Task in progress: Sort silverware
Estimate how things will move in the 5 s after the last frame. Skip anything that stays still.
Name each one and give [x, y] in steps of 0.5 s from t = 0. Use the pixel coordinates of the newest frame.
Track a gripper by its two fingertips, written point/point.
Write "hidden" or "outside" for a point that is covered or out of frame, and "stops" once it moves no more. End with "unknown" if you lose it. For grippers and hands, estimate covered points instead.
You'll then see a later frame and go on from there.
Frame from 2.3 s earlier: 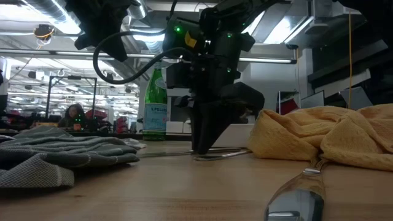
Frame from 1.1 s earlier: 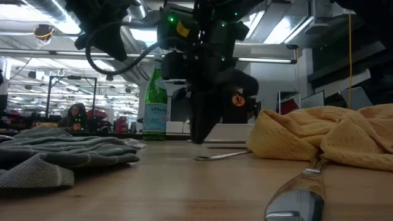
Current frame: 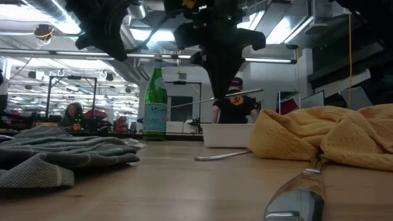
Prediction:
silver table knife: [217, 98] [237, 96] [261, 87] [274, 79] hidden hidden hidden hidden hidden hidden hidden
robot's left gripper: [125, 61]/[126, 60] [125, 61]/[126, 60] [125, 61]/[126, 59] [125, 61]/[126, 59] [125, 61]/[127, 59] [129, 52]/[131, 49] [85, 41]/[86, 36] outside outside outside outside
robot's right gripper: [223, 95]/[220, 95] [248, 97]/[246, 97] [249, 80]/[248, 81] [296, 93]/[295, 93] [309, 127]/[308, 126] [305, 129]/[304, 129] stops

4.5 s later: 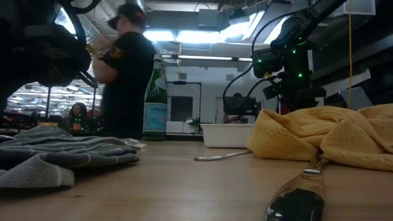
silver utensil: [2, 138] [2, 138] [2, 138] [7, 137] [14, 137] [27, 129] [89, 87] [154, 61] [200, 60] stops
robot's left gripper: outside outside outside outside outside outside [60, 94]/[61, 93] [182, 65]/[183, 65] [197, 57]/[197, 56] stops
robot's right gripper: [305, 129]/[302, 129] [305, 129]/[302, 129] [305, 130]/[302, 129] [305, 129]/[302, 129] [305, 129]/[302, 129] [315, 129]/[311, 128] [314, 123]/[310, 123] [274, 93]/[274, 96] [235, 57]/[234, 65] [211, 44]/[210, 50] [205, 47]/[207, 51]

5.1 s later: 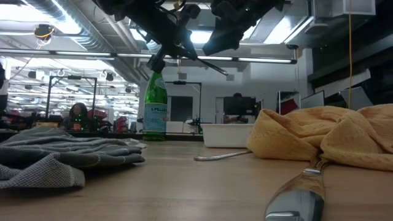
silver utensil: [201, 60] [204, 53] [203, 57] [203, 61] [206, 65] [209, 68] hidden hidden hidden hidden hidden
robot's left gripper: [196, 58]/[196, 57] [199, 50]/[200, 49] [198, 53]/[199, 52] [198, 55]/[198, 54] [198, 55]/[199, 54] [198, 63]/[203, 57] [205, 64]/[210, 58] [201, 68]/[207, 63] [194, 78]/[200, 71] [85, 101]/[89, 95] [26, 122]/[28, 121]
robot's right gripper: [205, 47]/[207, 51] [203, 57]/[206, 61] [204, 59]/[207, 62] [205, 59]/[206, 61] [204, 62]/[204, 62] [216, 72]/[216, 72] [259, 93]/[259, 93] [291, 122]/[291, 122] [298, 137]/[298, 136] stops

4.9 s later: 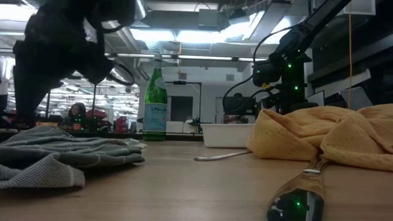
silver table knife: hidden hidden hidden hidden hidden [150, 87] [172, 78] [190, 69] [195, 64] [200, 60] [207, 63]
robot's left gripper: [23, 118]/[25, 116] [26, 141]/[27, 141] [18, 153]/[19, 153] [28, 144]/[28, 144] [75, 108]/[77, 107] [172, 80]/[174, 78] [186, 77]/[187, 75] [190, 69]/[191, 66] [193, 62]/[194, 59] [194, 59]/[195, 56] [198, 59]/[202, 52]
robot's right gripper: [298, 137]/[295, 135] [298, 137]/[295, 136] [298, 137]/[295, 136] [300, 126]/[297, 125] [272, 106]/[272, 108] [255, 80]/[256, 88] [213, 62]/[213, 70] [198, 56]/[200, 63] [198, 56]/[200, 63] [200, 60]/[200, 61] [207, 64]/[207, 65]

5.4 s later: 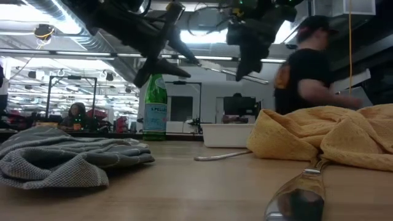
robot's left gripper: [192, 75]/[199, 64] [190, 71]/[197, 58] [189, 68]/[196, 55] [189, 68]/[196, 55] [146, 21]/outside outside outside outside outside outside outside
robot's right gripper: [237, 75]/[237, 76] [297, 106]/[296, 106] [312, 119]/[311, 119] [331, 135]/[330, 135] [321, 136]/[320, 136] stops

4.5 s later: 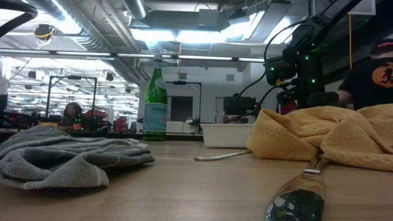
silver table knife: hidden [7, 163] [16, 161] [21, 160] [21, 160] [21, 160] [23, 160] [26, 115] [93, 77] [203, 64] [261, 73]
gray striped towel: [72, 157] [78, 156] [89, 152] [94, 150] stops
robot's left gripper: outside outside [53, 145]/[32, 138] outside outside outside outside outside [94, 65]/[94, 64] [246, 52]/[246, 52] [258, 82]/[259, 82]
robot's right gripper: [322, 136]/[319, 136] [321, 136]/[319, 136] [322, 136]/[319, 136] [322, 136]/[319, 136] [322, 136]/[319, 136] [323, 136]/[319, 136] [316, 125]/[313, 125] [293, 102]/[291, 103] [287, 80]/[285, 82] [290, 69]/[288, 72] [283, 48]/[283, 50]

